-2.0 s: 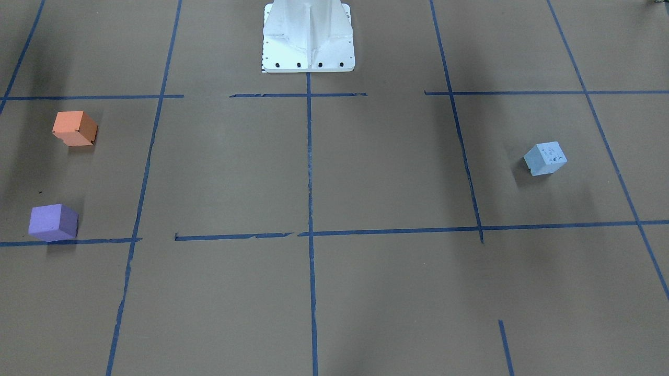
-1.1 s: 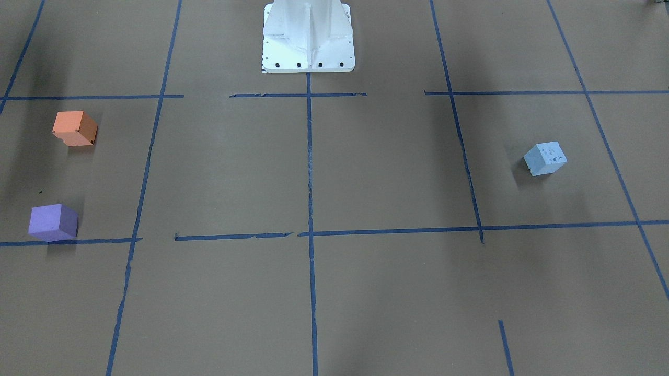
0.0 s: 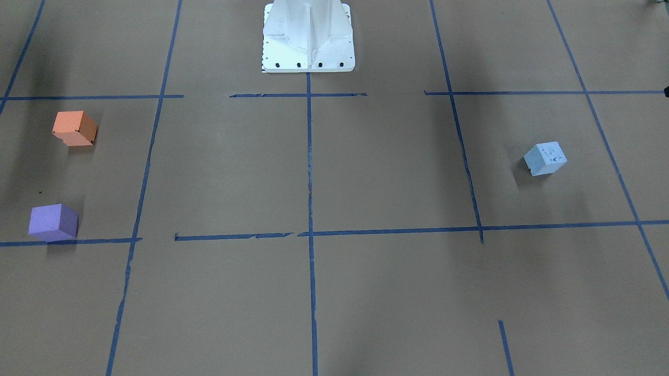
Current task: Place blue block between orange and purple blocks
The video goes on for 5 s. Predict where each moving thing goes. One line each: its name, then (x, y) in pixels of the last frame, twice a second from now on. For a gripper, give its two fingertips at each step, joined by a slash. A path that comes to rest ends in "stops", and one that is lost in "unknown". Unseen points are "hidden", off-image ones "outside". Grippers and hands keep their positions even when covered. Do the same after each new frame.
light blue block: (545, 159) (545, 159) (545, 159) (543, 159) (542, 160) (530, 163) (467, 174) (416, 175) (364, 175) (313, 175) (310, 177)
robot's left gripper: outside/(666, 95) (667, 112)/(630, 107) (613, 129)/(579, 128) (576, 149)/(544, 155) (560, 155)/(529, 160) (547, 157)/(523, 160) (474, 172)/(452, 170) (374, 162)/(351, 157) (329, 168)/(307, 165) (321, 173)/(299, 171) (321, 175)/(299, 173)

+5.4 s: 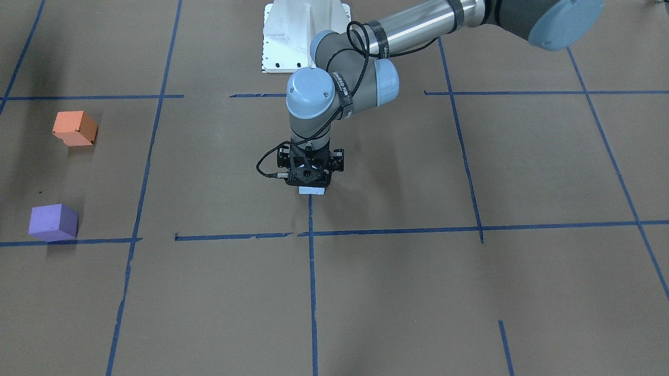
robot's left gripper: (327, 174)/(295, 172) (331, 168)/(293, 164) (399, 142)/(360, 135) (477, 124)/(438, 115) (521, 122)/(482, 113) (529, 122)/(489, 114) stops
robot's right gripper: outside outside (65, 131)/(28, 140) (190, 137)/(154, 142) (279, 142)/(241, 142) (310, 157)/(273, 157) (329, 171)/(292, 170) (328, 174)/(293, 174) (326, 176)/(293, 177) (327, 180)/(296, 182) (324, 182)/(301, 183)

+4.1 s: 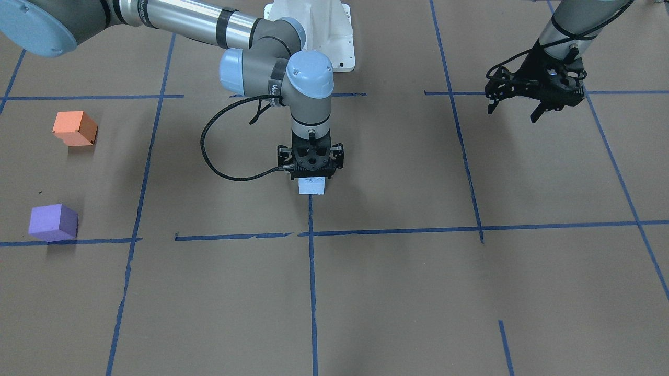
light blue block: (311, 178) (311, 178) (311, 178) (266, 177) (174, 167) (81, 157) (65, 162) (58, 169) (61, 171) (64, 174) (67, 176)
robot's right gripper: (327, 177)/(294, 178) (327, 181)/(296, 182) (324, 182)/(302, 183) (282, 180)/(258, 181) (178, 161)/(152, 164) (95, 157)/(68, 159) (76, 164)/(50, 165) (74, 171)/(48, 172) (79, 178)/(53, 179) (83, 179)/(58, 180) (88, 178)/(53, 179)

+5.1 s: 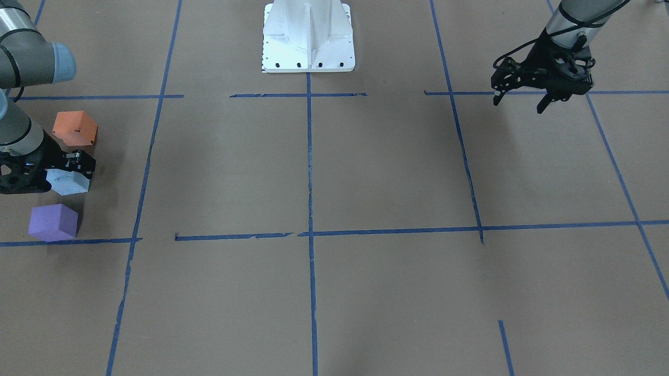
robot's left gripper: (537, 111)/(497, 104) (538, 111)/(499, 104) (565, 111)/(524, 103) (635, 114)/(591, 104) outside/(641, 106) outside/(648, 96) outside/(652, 92) outside/(661, 91) stops
robot's right gripper: (90, 177)/(49, 178) (78, 163)/(36, 166) (16, 140)/outside outside outside outside stops

